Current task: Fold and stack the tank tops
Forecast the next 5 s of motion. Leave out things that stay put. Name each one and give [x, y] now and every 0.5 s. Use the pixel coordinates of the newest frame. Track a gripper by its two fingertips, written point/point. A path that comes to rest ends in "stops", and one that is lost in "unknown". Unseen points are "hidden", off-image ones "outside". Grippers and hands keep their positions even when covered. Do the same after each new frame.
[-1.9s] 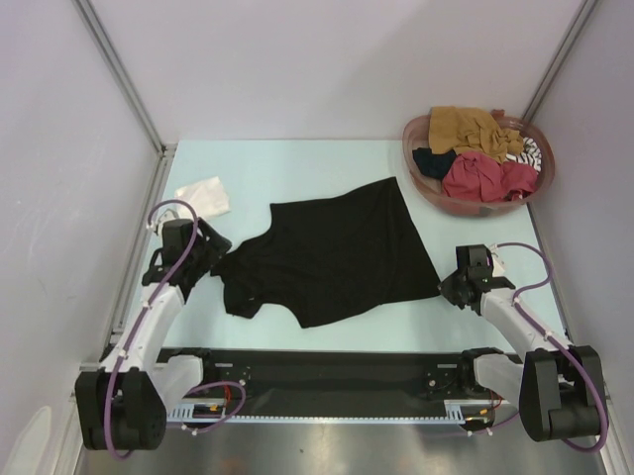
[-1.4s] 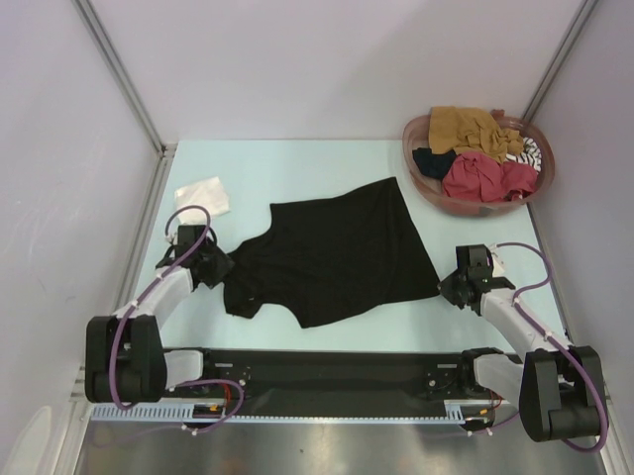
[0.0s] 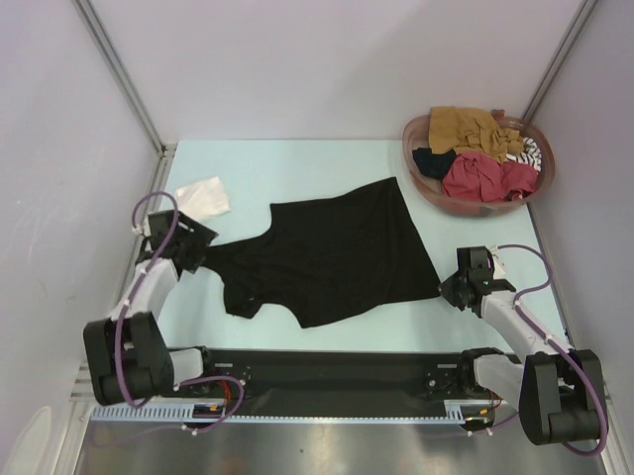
left gripper: [218, 235]/[202, 262] [234, 259]/[218, 282] [250, 283]/[234, 302] [254, 291]/[237, 310] [240, 280]/[223, 304] [270, 290]/[251, 304] [316, 323]/[308, 332] [325, 324]/[313, 333] [325, 323]/[314, 333] [312, 326]/[305, 335] [304, 330]/[297, 338]

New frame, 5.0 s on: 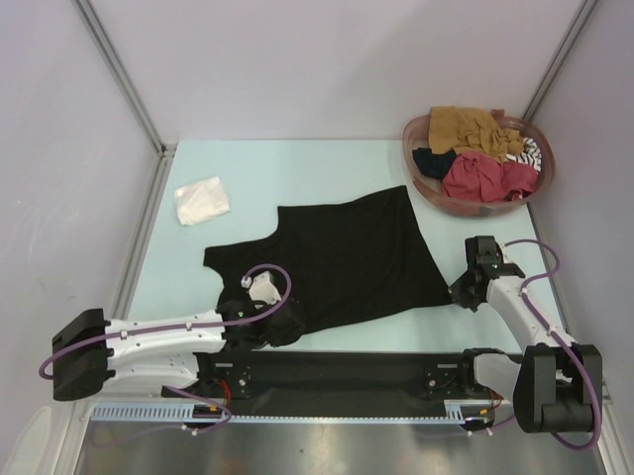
black tank top: [332, 262] [334, 259] [330, 255] [327, 253] [326, 252] [325, 252] [324, 252] [324, 251] [324, 251] [324, 251] [330, 253]
left gripper: [303, 331]/[296, 338] [304, 319]/[299, 327] [295, 306]/[290, 313] [285, 288]/[281, 294] [281, 276]/[276, 282] [281, 270]/[275, 276] [280, 264]/[275, 270] [277, 259]/[257, 272] [277, 271]/[254, 284] [268, 270]/[245, 283] [257, 267]/[235, 280]
right gripper: [449, 290]/[453, 298] [452, 277]/[455, 283] [448, 259]/[451, 265] [436, 245]/[439, 251] [428, 234]/[432, 241] [423, 227]/[428, 236] [418, 220]/[425, 230] [418, 217]/[430, 231] [421, 243]/[435, 259] [423, 253]/[433, 266] [431, 263]/[435, 270]

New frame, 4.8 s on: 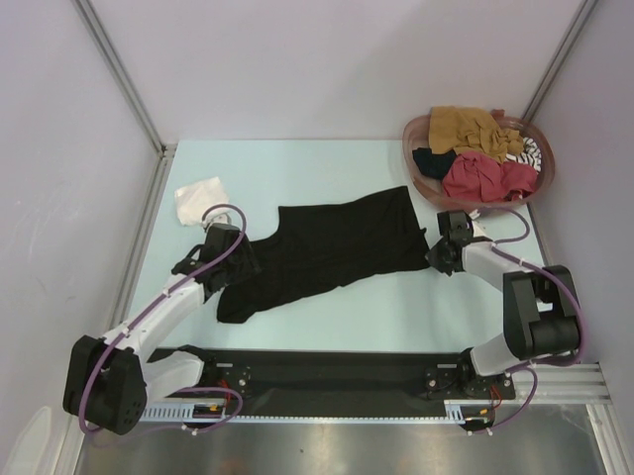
black tank top: [325, 251] [340, 256] [344, 257] [338, 255] [324, 251] [321, 253] stops
left gripper: [260, 267]/[237, 280] [252, 266]/[233, 279] [243, 251]/[232, 261] [230, 235]/[225, 242] [212, 225]/[208, 233] [210, 227]/[202, 238] [213, 234]/[198, 253] [220, 242]/[198, 266] [224, 251]/[201, 279] [229, 261]/[204, 293] [226, 263]/[203, 295]
right gripper: [427, 257]/[431, 264] [440, 275]/[444, 282] [443, 279]/[447, 285] [437, 279]/[441, 286] [422, 281]/[427, 288] [417, 288]/[422, 295] [418, 294]/[423, 301] [419, 295]/[424, 302] stops

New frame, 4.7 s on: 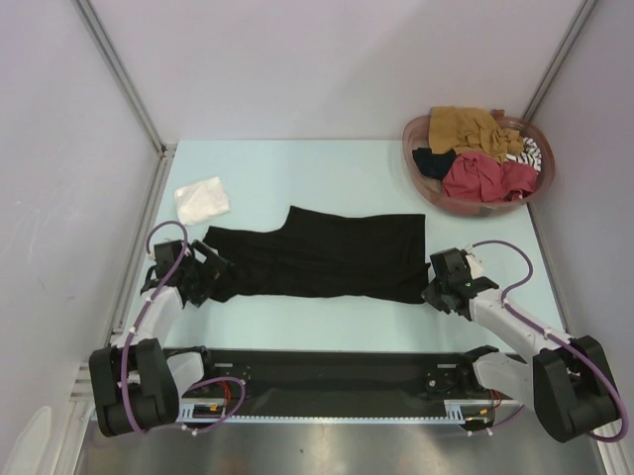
left gripper: [231, 265]/[205, 299] [222, 262]/[202, 293] [213, 258]/[198, 286] [205, 256]/[195, 283] [211, 257]/[197, 286] [232, 248]/[212, 271] [261, 242]/[238, 260] [269, 250]/[249, 263] [277, 259]/[259, 267] [281, 260]/[265, 265] [280, 256]/[266, 261]
right gripper: [422, 294]/[428, 301] [423, 294]/[429, 301] [425, 293]/[430, 301] [426, 293]/[431, 301] [428, 297]/[433, 305] [431, 300]/[438, 309] [435, 291]/[444, 302] [435, 282]/[442, 290] [435, 272]/[441, 278] [434, 269]/[439, 274] [431, 273]/[437, 280]

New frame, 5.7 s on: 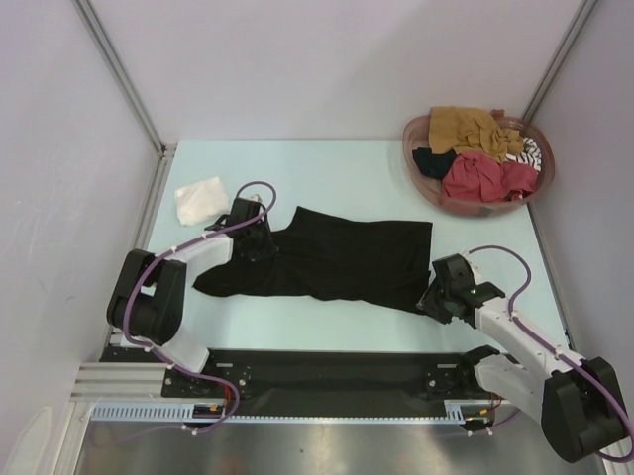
left gripper: [275, 253]/[265, 258] [275, 254]/[266, 259] [276, 253]/[265, 258] [283, 228]/[264, 234] [291, 204]/[264, 210] [304, 202]/[282, 205] [300, 210]/[292, 211] [287, 212]/[281, 214] [283, 213]/[277, 216] [279, 216]/[273, 219] [274, 218]/[268, 221]
right gripper: [417, 305]/[427, 313] [427, 298]/[435, 307] [432, 301]/[440, 311] [429, 275]/[438, 284] [426, 248]/[437, 256] [427, 241]/[439, 252] [423, 239]/[435, 249] [408, 229]/[420, 237] [390, 207]/[399, 211] [387, 205]/[394, 208] [383, 201]/[390, 204]

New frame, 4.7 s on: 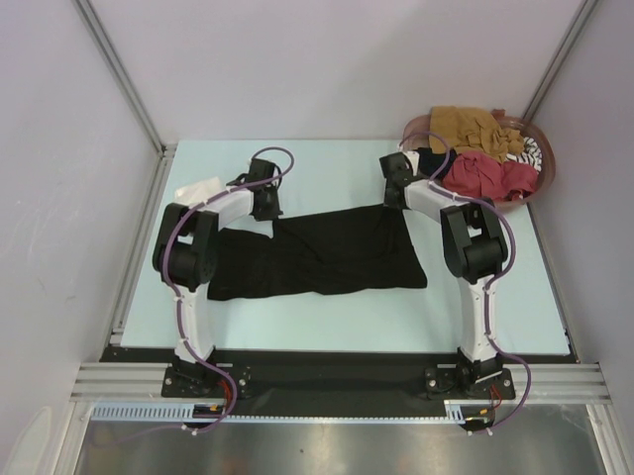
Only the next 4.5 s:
black tank top: [317, 254] [315, 252] [315, 252] [315, 252] [314, 251] [314, 249] [312, 250] [311, 250] [307, 254] [303, 260]
left gripper: [277, 217]/[271, 220] [271, 220]/[266, 223] [271, 220]/[266, 223] [271, 220]/[265, 223] [271, 218]/[265, 221] [273, 210]/[267, 213] [274, 212]/[267, 215] [274, 215]/[267, 218] [276, 235]/[268, 239] [277, 261]/[269, 265]
right gripper: [385, 204]/[392, 207] [381, 199]/[388, 202] [378, 199]/[385, 202] [377, 197]/[384, 200] [382, 196]/[388, 200] [397, 200]/[402, 206] [402, 205]/[406, 211] [406, 210]/[410, 216] [409, 228]/[414, 235] [412, 252]/[417, 259]

